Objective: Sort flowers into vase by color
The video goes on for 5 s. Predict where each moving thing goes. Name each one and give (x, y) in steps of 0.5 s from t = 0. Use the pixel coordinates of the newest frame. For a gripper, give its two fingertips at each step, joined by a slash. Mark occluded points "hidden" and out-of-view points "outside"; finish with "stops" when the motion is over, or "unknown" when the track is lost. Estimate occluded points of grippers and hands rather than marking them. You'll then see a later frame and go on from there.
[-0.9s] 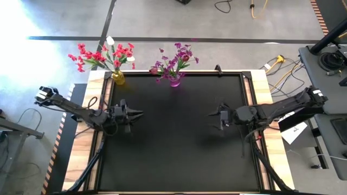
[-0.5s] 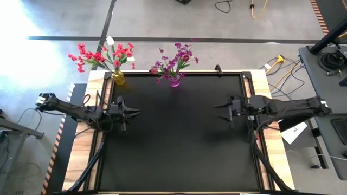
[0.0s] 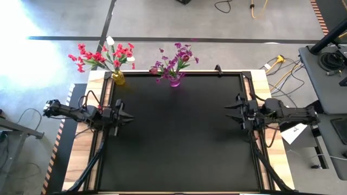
right gripper: (224, 107)/(225, 115) (228, 107)/(229, 114) (221, 109)/(221, 117) (222, 110)/(223, 117) (222, 112)/(223, 119) (221, 113)/(222, 121) stops

